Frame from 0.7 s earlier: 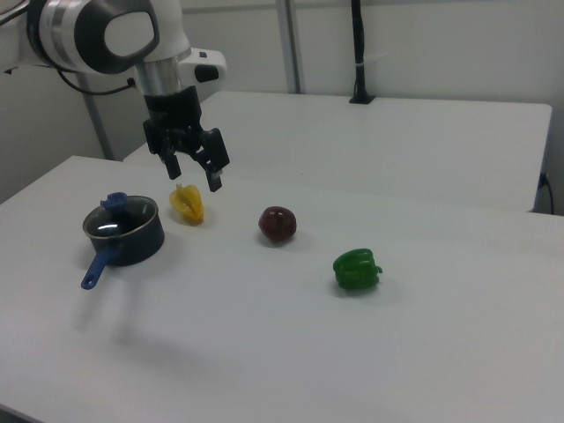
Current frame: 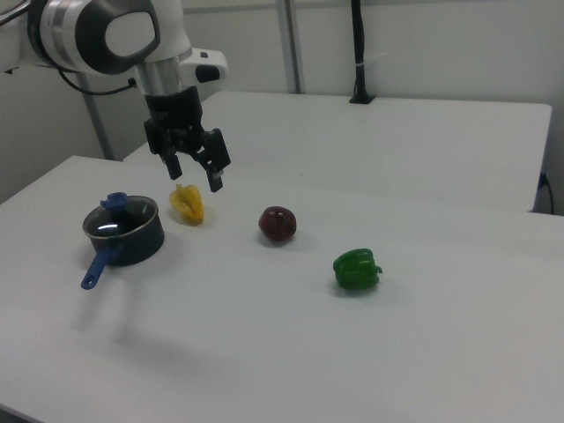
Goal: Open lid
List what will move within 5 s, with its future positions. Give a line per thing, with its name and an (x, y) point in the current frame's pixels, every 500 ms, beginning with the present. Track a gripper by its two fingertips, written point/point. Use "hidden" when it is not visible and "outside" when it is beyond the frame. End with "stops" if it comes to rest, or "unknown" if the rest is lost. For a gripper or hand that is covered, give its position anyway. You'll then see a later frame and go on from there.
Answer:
glass lid with blue knob: (121, 216) (121, 216) (121, 216) (121, 216) (121, 216) (121, 216) (121, 216) (120, 215) (120, 214) (121, 212) (133, 194)
gripper: (218, 187)/(181, 177) (203, 170)/(165, 162) (144, 154)/(107, 150) (121, 170)/(87, 165) (132, 193)/(102, 188) (129, 203)/(100, 198) (129, 206)/(104, 202) (129, 208)/(105, 203) (127, 207)/(108, 204) (123, 200)/(104, 197) (124, 180)/(106, 177)

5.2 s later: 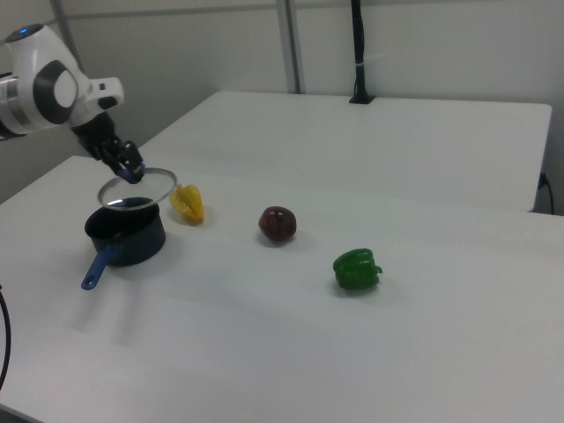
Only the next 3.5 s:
glass lid with blue knob: (137, 188) (194, 226) (250, 264) (263, 274) (267, 278) stops
gripper: (142, 177)/(124, 173) (217, 219)/(201, 212) (260, 255)/(244, 246) (271, 267)/(255, 258) (273, 269)/(254, 258) (278, 258)/(252, 244) (246, 204)/(218, 192) (196, 183)/(159, 176)

